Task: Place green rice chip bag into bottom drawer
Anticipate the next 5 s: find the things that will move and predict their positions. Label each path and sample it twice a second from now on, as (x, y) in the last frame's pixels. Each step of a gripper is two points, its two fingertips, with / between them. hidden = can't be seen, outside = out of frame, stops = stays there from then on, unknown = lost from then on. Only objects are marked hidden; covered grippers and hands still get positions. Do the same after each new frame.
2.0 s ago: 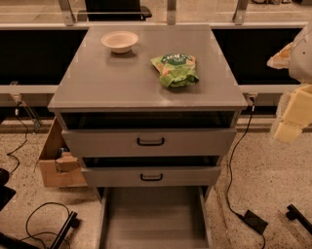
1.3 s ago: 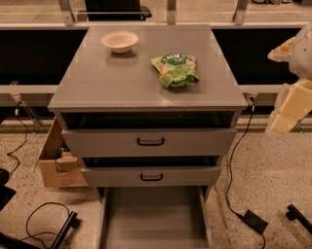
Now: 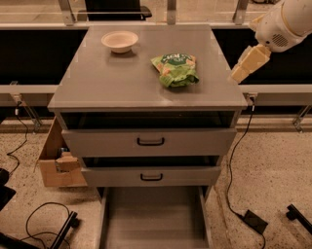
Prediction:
green rice chip bag: (176, 70) (176, 70) (176, 70) (176, 70) (176, 70) (175, 68) (175, 67) (189, 59) (204, 51) (224, 51) (258, 74)
robot gripper: (231, 81)/(249, 25) (203, 75)/(223, 27) (175, 70)/(196, 28) (161, 80)/(180, 43) (160, 89)/(175, 53) (163, 85)/(170, 66) (165, 82)/(168, 73) (180, 72)/(183, 64) (194, 62)/(198, 54) (215, 60)/(218, 53) (250, 81)/(253, 73)

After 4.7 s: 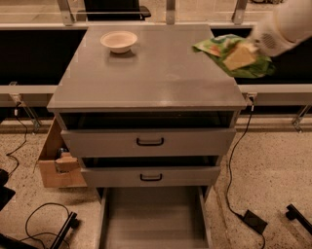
green rice chip bag: (234, 56) (270, 83) (285, 101) (289, 115) (275, 150) (259, 181) (251, 186) (236, 195) (215, 209) (198, 219) (182, 222)
robot gripper: (225, 66)/(228, 58) (263, 89)/(265, 81) (280, 107)/(281, 98) (286, 122)/(287, 113) (271, 155)/(273, 147) (253, 186)/(255, 178) (244, 190)/(247, 183) (229, 198)/(232, 191) (210, 211)/(213, 205) (193, 219)/(196, 214) (177, 221)/(180, 216)

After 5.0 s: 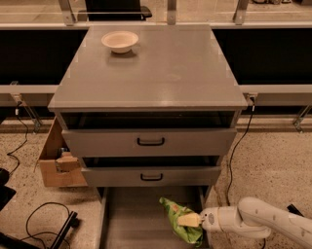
green rice chip bag: (182, 222) (178, 219) (168, 213) (155, 210) (148, 211) (145, 214) (144, 214) (142, 218) (142, 226) (141, 231) (141, 231)
robot gripper: (177, 221)/(180, 216) (174, 218)/(177, 213) (166, 212)/(168, 208) (153, 208)/(155, 204) (146, 209)/(148, 205) (142, 212)/(144, 207) (141, 212)/(142, 207) (138, 211)/(142, 211) (139, 212)/(145, 216) (140, 216)/(148, 219) (141, 225)/(148, 218)

